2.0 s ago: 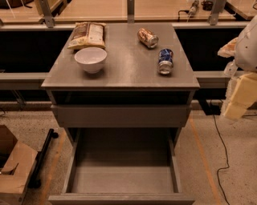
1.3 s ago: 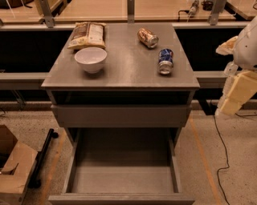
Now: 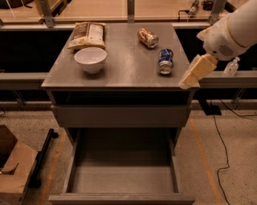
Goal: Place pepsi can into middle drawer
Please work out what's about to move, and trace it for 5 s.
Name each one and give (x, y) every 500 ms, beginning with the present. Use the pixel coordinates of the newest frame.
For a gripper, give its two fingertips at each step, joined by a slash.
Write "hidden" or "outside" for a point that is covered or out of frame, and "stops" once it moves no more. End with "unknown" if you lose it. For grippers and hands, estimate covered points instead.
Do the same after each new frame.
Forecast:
blue pepsi can: (165, 61) (165, 61) (165, 61) (165, 61) (164, 61) (163, 61) (157, 60) (149, 60) (151, 60) (163, 65) (174, 70)
robot gripper with tan fingers: (182, 86)/(197, 36) (173, 76)/(195, 34) (169, 76)/(193, 40) (163, 74)/(189, 46) (156, 72)/(180, 48) (149, 70)/(171, 50) (144, 66)/(161, 50) (144, 67)/(154, 55) (148, 68)/(157, 54) (159, 74)/(169, 57) (171, 80)/(182, 61)

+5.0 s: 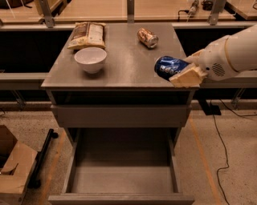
blue pepsi can: (174, 70) (171, 70) (163, 81) (156, 97) (151, 111) (147, 124) (141, 136) (135, 145) (131, 151) (127, 156) (122, 162)
robot gripper with tan fingers: (171, 80)/(182, 61) (168, 80)/(179, 60) (160, 92)/(169, 72) (154, 109)/(161, 89) (150, 122)/(157, 103) (146, 135)/(152, 116) (140, 146)/(145, 128) (134, 155)/(139, 138) (130, 161)/(135, 144) (126, 166)/(131, 150) (122, 171)/(126, 156)

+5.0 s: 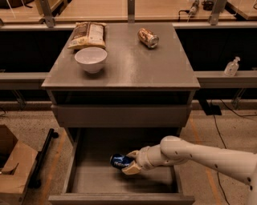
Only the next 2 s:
blue pepsi can: (122, 162) (119, 169) (116, 172) (113, 173) (113, 178)
robot gripper with tan fingers: (122, 171)/(126, 156) (120, 176)/(123, 162) (117, 180)/(120, 165) (114, 181)/(118, 161) (115, 189)/(119, 153)

